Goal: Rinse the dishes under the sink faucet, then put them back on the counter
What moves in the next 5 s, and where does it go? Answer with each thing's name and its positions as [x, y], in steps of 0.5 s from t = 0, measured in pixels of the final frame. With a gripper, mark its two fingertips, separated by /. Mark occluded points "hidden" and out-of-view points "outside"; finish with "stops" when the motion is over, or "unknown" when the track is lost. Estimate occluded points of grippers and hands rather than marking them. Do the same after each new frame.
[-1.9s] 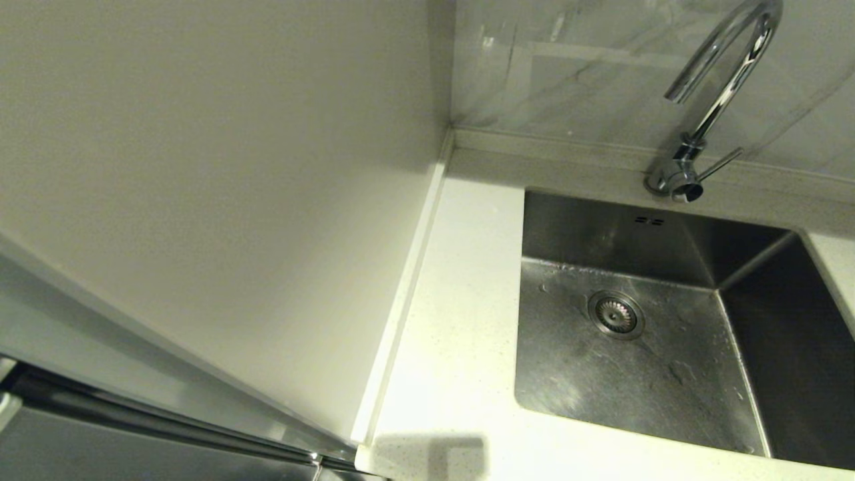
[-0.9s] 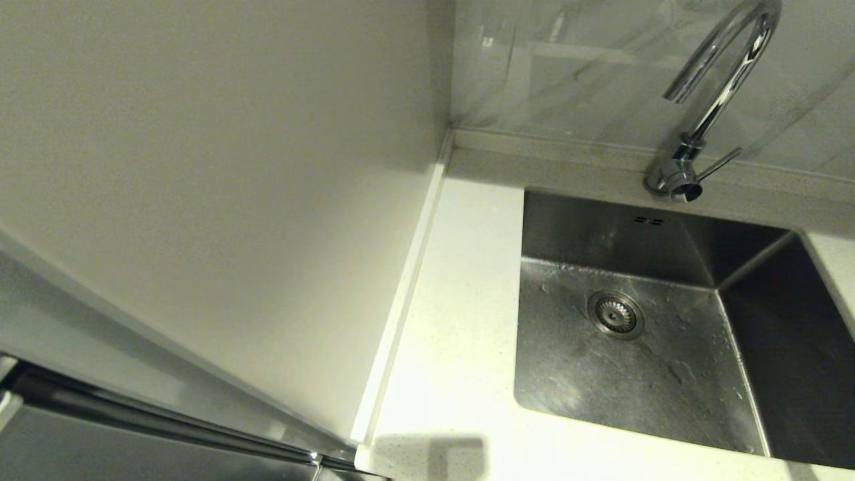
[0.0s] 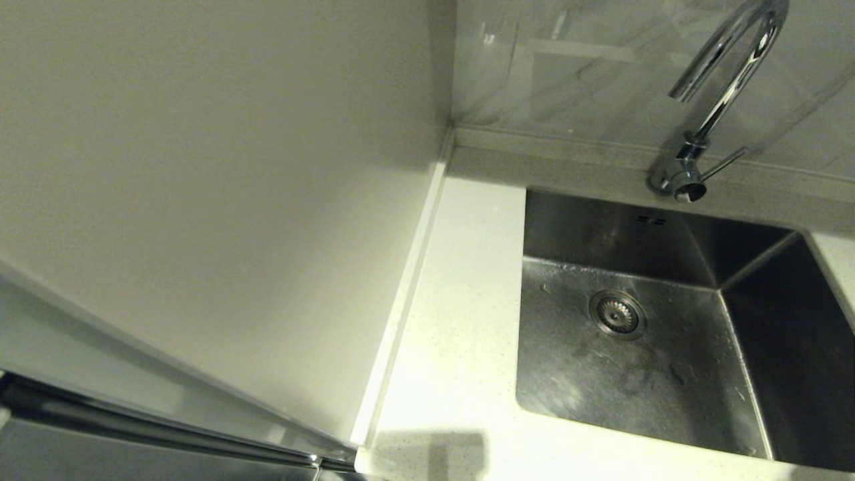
robot's right gripper: outside outside outside outside outside outside outside [845, 344]/outside [845, 309]/outside [839, 319]/outside [839, 322]/outside

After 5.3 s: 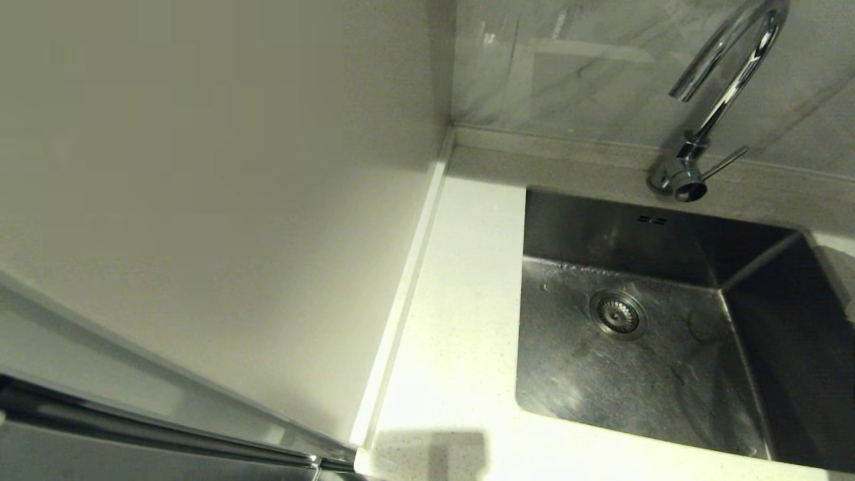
pink bowl: hidden hidden [854, 298] [812, 288] [781, 305] [735, 305] [706, 305] [697, 304] stops
robot's right gripper: [848, 319]/outside outside [828, 306]/[831, 306] [768, 298]/[770, 297] [737, 319]/[738, 319] [696, 317]/[698, 316] [671, 314]/[672, 313] [664, 312]/[674, 309] [657, 310]/[688, 300] [726, 313]/[777, 304] outside

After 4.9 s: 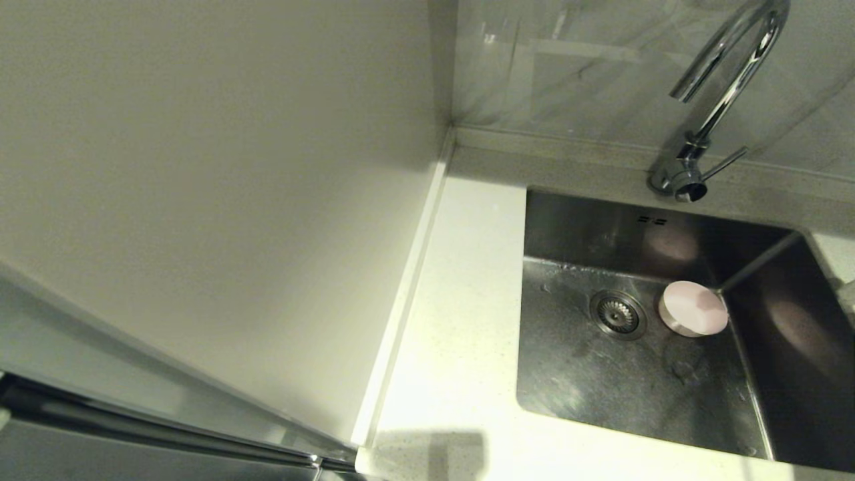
grey-blue bowl: hidden hidden hidden hidden hidden hidden hidden hidden hidden [852, 382] [827, 381]
robot's right gripper: [841, 297]/outside outside/[686, 155] outside outside outside outside outside outside outside outside [798, 401]/[799, 400]

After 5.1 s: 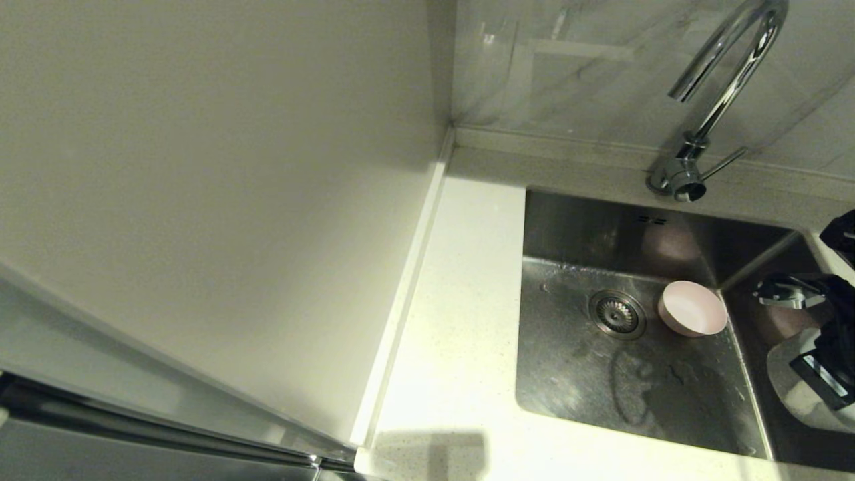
grey-blue bowl: [820, 381] [784, 382] [757, 375] [741, 379] [727, 375] [717, 369] [712, 368] [706, 367] stops
robot's right gripper: [792, 402]/[794, 402] [748, 402]/[750, 402] [720, 386]/[721, 386] [712, 397]/[713, 396] [697, 390]/[698, 390] [688, 381]/[689, 381] [685, 382]/[692, 380] [672, 384]/[706, 373] [701, 353]/[753, 342] outside outside

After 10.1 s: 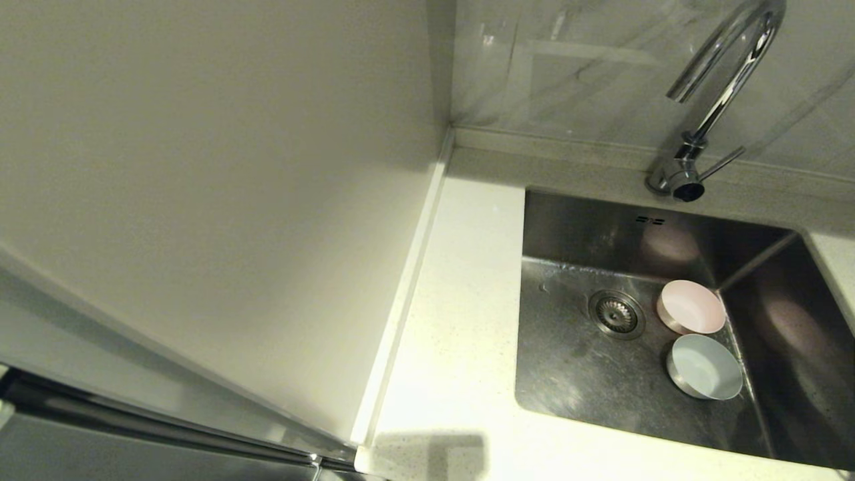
purple plate: hidden hidden [835, 426] [826, 433] [840, 426] [852, 415] [854, 408] [854, 396] stops

